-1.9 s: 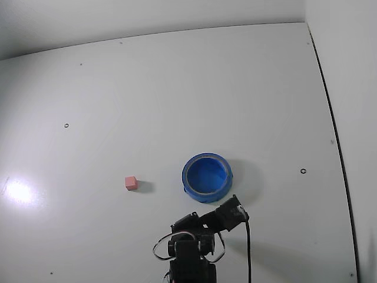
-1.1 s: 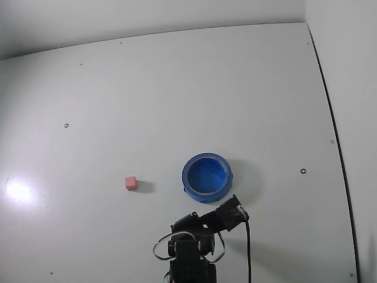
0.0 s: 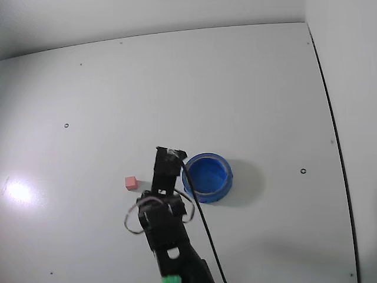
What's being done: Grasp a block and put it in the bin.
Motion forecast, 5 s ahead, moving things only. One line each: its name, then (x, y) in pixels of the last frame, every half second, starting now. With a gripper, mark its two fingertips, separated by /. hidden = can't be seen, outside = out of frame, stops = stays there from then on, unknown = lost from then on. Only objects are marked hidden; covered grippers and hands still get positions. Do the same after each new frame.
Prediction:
gripper: (164, 202)/(144, 193) (145, 182)/(126, 174) (142, 176)/(124, 167) (130, 185)/(111, 178) (132, 190)/(113, 184) (124, 178)/(105, 171) (133, 171)/(115, 164) (143, 166)/(125, 158) (147, 174)/(130, 167) (150, 177)/(133, 170) (155, 191)/(136, 183)

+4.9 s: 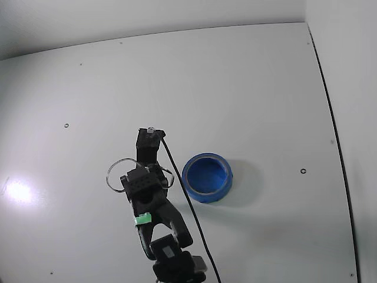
gripper: (154, 189)/(135, 181) (147, 197)/(128, 188) (139, 202)/(120, 194) (146, 212)/(127, 205) (145, 211)/(126, 204) (140, 202)/(121, 195) (140, 202)/(133, 200) (139, 202)/(133, 199) (179, 145)/(174, 139) (216, 168)/(212, 162) (210, 171)/(204, 163)

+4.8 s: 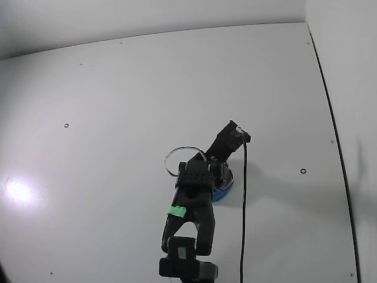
gripper: (211, 171)/(207, 165) (209, 170)/(203, 160) (198, 129)/(198, 129) (193, 150)/(193, 150) (203, 202)/(203, 202) (192, 211)/(192, 211) (194, 223)/(194, 223) stops

